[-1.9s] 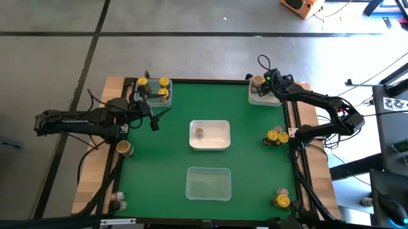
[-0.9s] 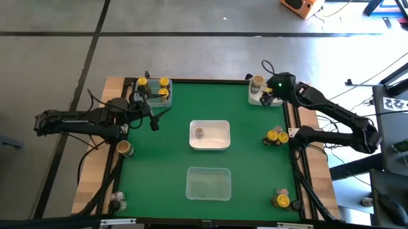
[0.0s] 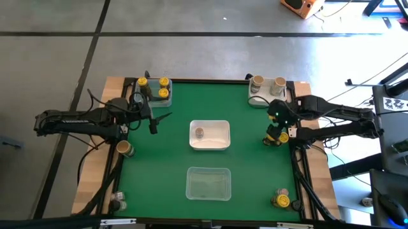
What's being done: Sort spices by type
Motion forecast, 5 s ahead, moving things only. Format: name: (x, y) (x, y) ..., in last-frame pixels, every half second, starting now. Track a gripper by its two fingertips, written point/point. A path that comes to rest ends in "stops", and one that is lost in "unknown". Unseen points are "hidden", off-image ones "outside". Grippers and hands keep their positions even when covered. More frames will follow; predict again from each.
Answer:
yellow-lidded spice jar: (270, 137) (270, 137) (270, 137) (270, 137) (270, 137) (270, 137) (270, 137) (267, 136) (246, 127) (228, 116) (214, 105)
robot's right gripper: (269, 131)/(276, 122) (270, 133)/(278, 124) (271, 138)/(278, 128) (267, 139)/(275, 130) (265, 135)/(273, 126) (269, 141)/(277, 131) (269, 143)/(276, 134) (266, 140)/(271, 134) (244, 128)/(248, 121) (229, 114)/(233, 106) (214, 103)/(218, 95)

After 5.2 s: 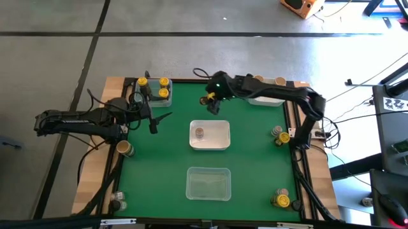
yellow-lidded spice jar: (207, 100) (205, 107) (206, 109) (207, 108) (207, 108) (207, 108) (207, 108) (207, 108) (207, 108) (206, 107) (192, 100)
robot's left gripper: (169, 99)/(172, 112) (169, 99)/(172, 113) (169, 99)/(172, 113) (169, 99)/(172, 112) (172, 99)/(175, 112) (186, 97)/(190, 108) (202, 103)/(205, 113) (207, 98)/(211, 108) (208, 102)/(212, 111) (209, 102)/(212, 109) (194, 93)/(199, 101)
robot's right gripper: (207, 101)/(210, 93) (204, 109)/(207, 101) (202, 110)/(206, 102) (203, 108)/(207, 98) (216, 104)/(220, 93) (223, 99)/(229, 88) (222, 79)/(230, 67) (224, 86)/(231, 73) stops

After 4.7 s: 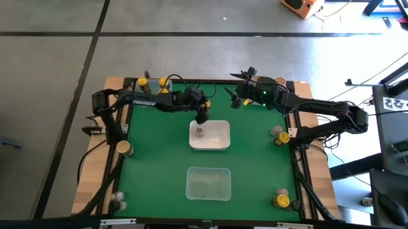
yellow-lidded spice jar: (206, 106) (186, 97) (162, 89) hidden hidden hidden hidden hidden hidden hidden hidden
robot's left gripper: (206, 100)/(210, 108) (185, 90)/(190, 98) (155, 80)/(163, 86) (142, 82)/(151, 86) (142, 86)/(150, 89) (141, 92)/(150, 94) (140, 91)/(150, 94) (152, 85)/(161, 91) (166, 93)/(173, 101) (173, 85)/(180, 93) (177, 81)/(183, 90)

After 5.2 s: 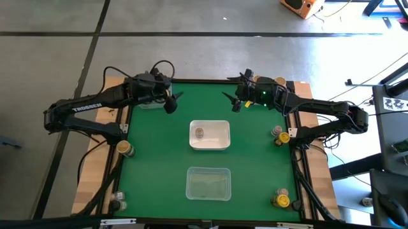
tan-lidded spice jar with white label: (126, 149) (126, 149) (126, 149) (126, 149) (126, 149) (126, 149) (126, 149) (126, 149) (130, 147) (141, 142) (169, 123)
robot's left gripper: (176, 80)/(183, 92) (167, 106)/(169, 124) (154, 116)/(157, 132) (140, 126)/(144, 142) (128, 139)/(132, 155) (123, 139)/(126, 156) (124, 140)/(126, 155) (125, 143)/(124, 157) (125, 144)/(125, 156) (139, 137)/(143, 148) (163, 117)/(168, 127)
robot's right gripper: (222, 92)/(227, 78) (222, 92)/(227, 79) (222, 92)/(227, 78) (222, 92)/(227, 78) (222, 92)/(227, 78) (222, 92)/(227, 78) (222, 92)/(227, 78) (222, 92)/(227, 78) (222, 92)/(227, 78) (222, 92)/(227, 79) (219, 101)/(222, 87)

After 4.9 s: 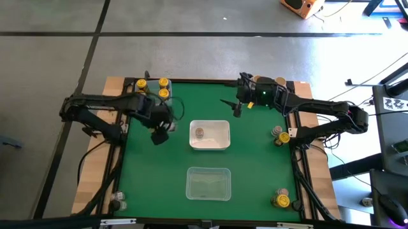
tan-lidded spice jar with white label: (164, 126) (189, 109) (196, 104) (196, 103) (197, 102) (209, 105) (222, 108) (231, 111) (228, 115) stops
robot's left gripper: (157, 121)/(162, 132) (178, 103)/(183, 114) (186, 99)/(190, 111) (189, 97)/(193, 109) (194, 93)/(198, 106) (199, 88)/(203, 100) (221, 95)/(223, 106) (232, 106)/(233, 117) (228, 110)/(229, 120) (228, 108)/(230, 121) (212, 106)/(213, 120)
robot's right gripper: (220, 99)/(222, 86) (215, 104)/(216, 94) (207, 104)/(207, 99) (205, 104)/(205, 100) (205, 104)/(205, 99) (223, 91)/(224, 87) (240, 89)/(242, 85) (239, 91)/(240, 87) (238, 93)/(239, 89) (237, 93)/(238, 90) (236, 101)/(243, 89)

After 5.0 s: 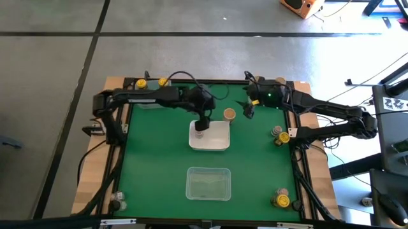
tan-lidded spice jar with white label: (229, 116) (229, 116) (229, 116) (229, 116) (229, 115) (231, 114) (240, 106) (249, 98) (258, 90) (258, 92) (257, 94)
robot's left gripper: (212, 106)/(213, 120) (191, 111)/(193, 124) (186, 114)/(188, 126) stops
robot's right gripper: (236, 101)/(243, 89) (230, 113)/(235, 101) (227, 117)/(231, 106) (226, 119)/(230, 108) (226, 119)/(231, 108) (227, 117)/(231, 108) (241, 101)/(248, 92) (257, 90)/(266, 83) (262, 88)/(272, 83) (262, 88)/(272, 84) (259, 90)/(270, 85)

